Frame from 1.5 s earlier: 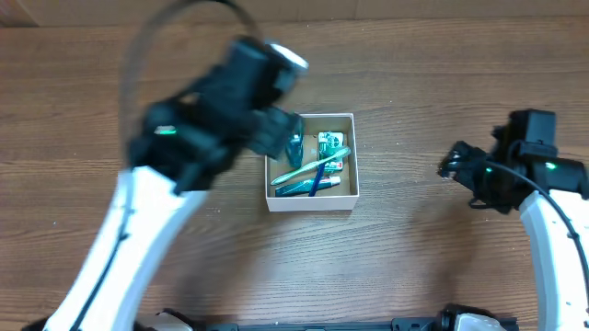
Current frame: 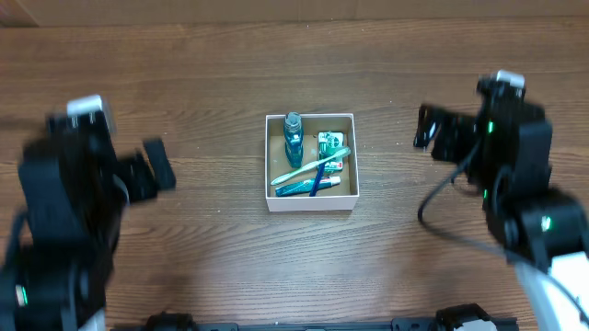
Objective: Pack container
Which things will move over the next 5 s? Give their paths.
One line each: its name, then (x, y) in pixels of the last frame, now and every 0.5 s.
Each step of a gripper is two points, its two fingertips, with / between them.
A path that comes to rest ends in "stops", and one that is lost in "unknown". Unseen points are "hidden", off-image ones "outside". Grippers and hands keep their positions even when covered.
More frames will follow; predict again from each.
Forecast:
robot's left gripper: (98, 156)/(161, 141) (125, 228)/(180, 215) (132, 245)/(185, 232) (132, 245)/(185, 232) (132, 245)/(185, 232) (132, 245)/(185, 232) (132, 245)/(185, 232) (132, 245)/(185, 232) (133, 217)/(186, 209) (140, 187)/(195, 187) (151, 193)/(203, 195)
robot's right gripper: (422, 112)/(475, 124) (426, 170)/(476, 181) (422, 169)/(472, 181) (426, 177)/(476, 183) (414, 186)/(466, 176) (409, 190)/(459, 182) stops

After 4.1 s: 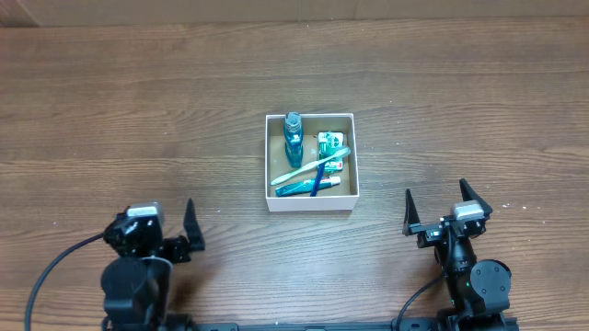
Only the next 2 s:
robot's left gripper: (136, 204)/(189, 200) (146, 190)/(199, 191) (151, 193)/(203, 195) stops

